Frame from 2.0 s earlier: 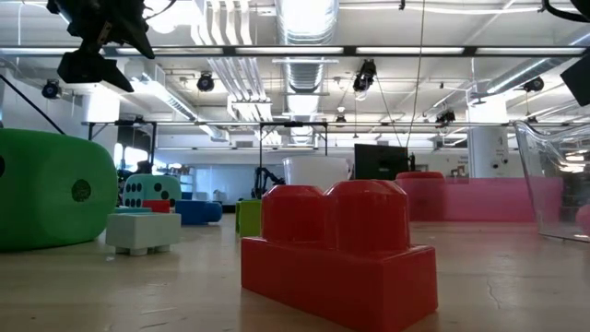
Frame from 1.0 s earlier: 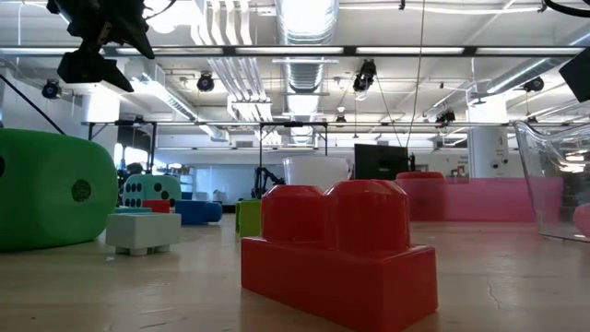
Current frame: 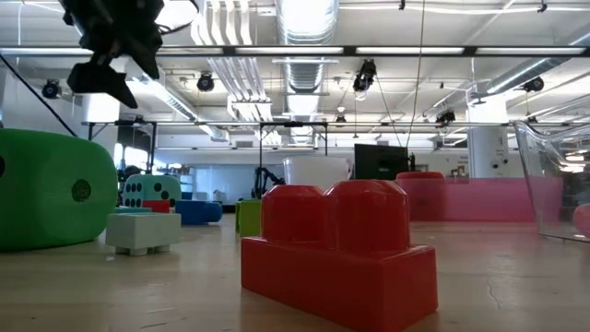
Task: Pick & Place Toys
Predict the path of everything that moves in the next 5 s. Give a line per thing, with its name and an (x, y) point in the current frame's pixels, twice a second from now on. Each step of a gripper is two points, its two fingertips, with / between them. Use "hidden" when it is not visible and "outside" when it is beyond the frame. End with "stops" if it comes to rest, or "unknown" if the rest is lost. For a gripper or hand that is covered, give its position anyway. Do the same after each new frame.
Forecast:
robot's left gripper: (135, 108)/(156, 80) (131, 147)/(159, 133) (117, 172)/(134, 172) (114, 180)/(130, 180) (104, 187)/(119, 188) (114, 188)/(134, 187) (112, 189)/(134, 188) (112, 199)/(135, 198) (105, 220)/(128, 224) (113, 219)/(129, 222) (90, 209)/(112, 212)
robot's right gripper: outside (521, 8)/(524, 48) (475, 28)/(486, 56) (477, 35)/(485, 59) (483, 53)/(489, 72) (483, 54)/(489, 72) (484, 54)/(489, 72) (484, 54)/(489, 72) (483, 54)/(489, 72) (484, 55)/(489, 73) (477, 56)/(483, 72)

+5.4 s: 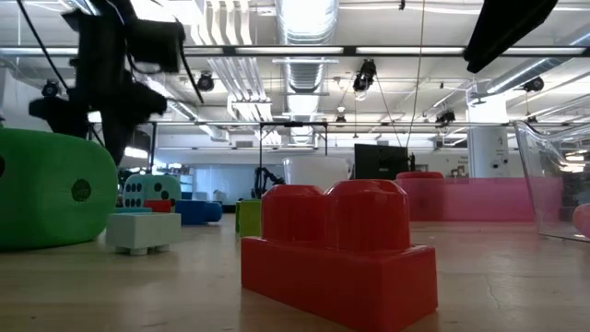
white ribbed plastic object: (103, 160) (59, 93) hidden hidden hidden hidden hidden hidden hidden hidden hidden
robot's left gripper: (76, 165)/(111, 163) (28, 102)/(65, 86) outside outside outside outside outside outside outside outside outside
robot's right gripper: (467, 65)/(471, 74) (458, 66)/(473, 78) (453, 59)/(474, 78) (446, 52)/(468, 76) (445, 50)/(467, 75) (443, 48)/(466, 74) (444, 48)/(465, 74) (443, 47)/(464, 73) (441, 44)/(462, 72) (440, 43)/(462, 72) (436, 39)/(459, 70)

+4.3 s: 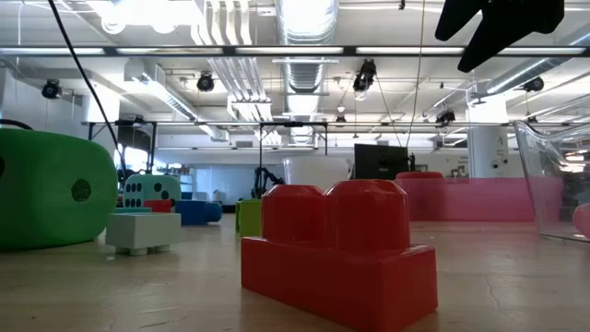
large green foam die: (41, 189) (41, 189) (41, 189) (41, 189) (41, 189) (42, 188) (46, 186) (50, 183) (53, 180) (49, 178) (49, 152)
robot's left gripper: outside outside outside (58, 77)/(3, 14) (77, 100)/(16, 68) (82, 134)/(8, 135) (99, 160)/(17, 195) (99, 162)/outside (88, 168)/(22, 191) (84, 167)/(44, 185) (80, 139)/(56, 142)
robot's right gripper: (440, 43)/(462, 72) (439, 43)/(462, 72) (436, 39)/(459, 70) (435, 38)/(458, 69) (435, 40)/(457, 70) (438, 64)/(457, 86) (444, 75)/(458, 95) (448, 76)/(459, 96) (447, 75)/(459, 95) (442, 69)/(455, 93) (438, 65)/(452, 91)

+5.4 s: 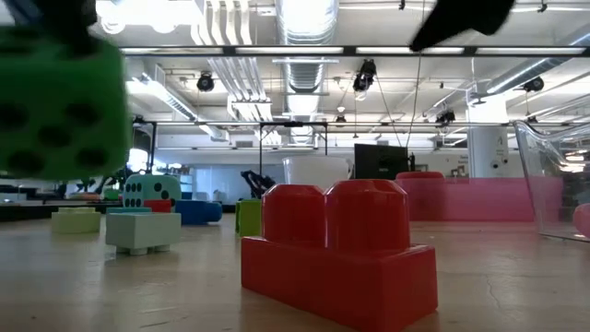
large green foam die: (53, 104) (201, 0) hidden hidden hidden hidden hidden hidden hidden hidden (388, 39)
robot's left gripper: (102, 71)/(100, 57) outside outside outside outside outside outside outside outside outside outside
robot's right gripper: outside/(412, 51) outside outside outside outside outside outside outside outside outside (397, 17)/(400, 28)

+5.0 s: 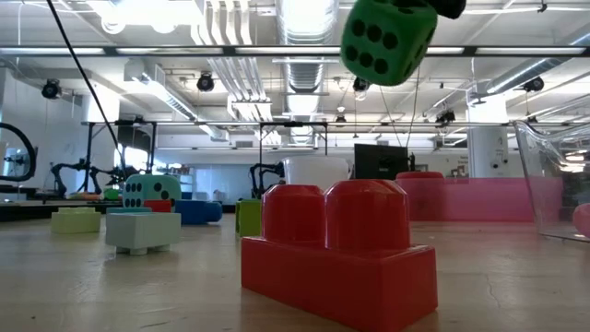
large green foam die: (388, 39) (422, 74) (443, 105) (457, 125) (464, 140) (468, 154) (465, 157) (462, 165) (461, 175) (458, 187) (456, 191)
translucent pink bin: (478, 199) (478, 199) (478, 199) (478, 199) (478, 199) (478, 199) (478, 199) (478, 199) (474, 199) (466, 199) (464, 199)
red foam die: (420, 196) (420, 196) (420, 196) (420, 196) (420, 196) (420, 196) (420, 196) (418, 196) (414, 196) (407, 196) (405, 196)
robot's left gripper: outside (154, 22)/outside (176, 49)/(201, 20) (184, 58)/(204, 33) (184, 59)/(204, 33) (184, 59)/(204, 34) (178, 61)/(198, 37) stops
robot's right gripper: (397, 17)/(400, 28) (429, 58)/(436, 62) (442, 89)/(448, 90) (457, 110)/(463, 110) (466, 125)/(471, 124) (467, 145)/(476, 144) (459, 143)/(470, 143) (463, 148)/(473, 152) (460, 160)/(470, 164) (455, 169)/(464, 173) (455, 173)/(465, 177)

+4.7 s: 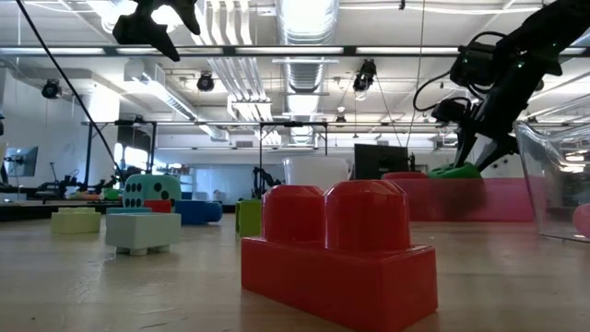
robot's left gripper: (178, 60)/(197, 36) (178, 60)/(197, 35) (178, 60)/(197, 36) (178, 60)/(197, 36) (178, 61)/(197, 36) (177, 61)/(196, 36) (177, 61)/(196, 36) (177, 61)/(196, 36) (176, 61)/(195, 36) (174, 65)/(194, 42) (161, 124)/(184, 113)
robot's right gripper: (456, 172)/(465, 177) (455, 173)/(465, 178) (450, 171)/(471, 180) (444, 168)/(479, 184) (447, 158)/(483, 174) (473, 155)/(488, 159) (490, 173)/(491, 173) (472, 179)/(473, 179) (471, 180)/(472, 181) (475, 156)/(476, 156) (440, 103)/(441, 103)

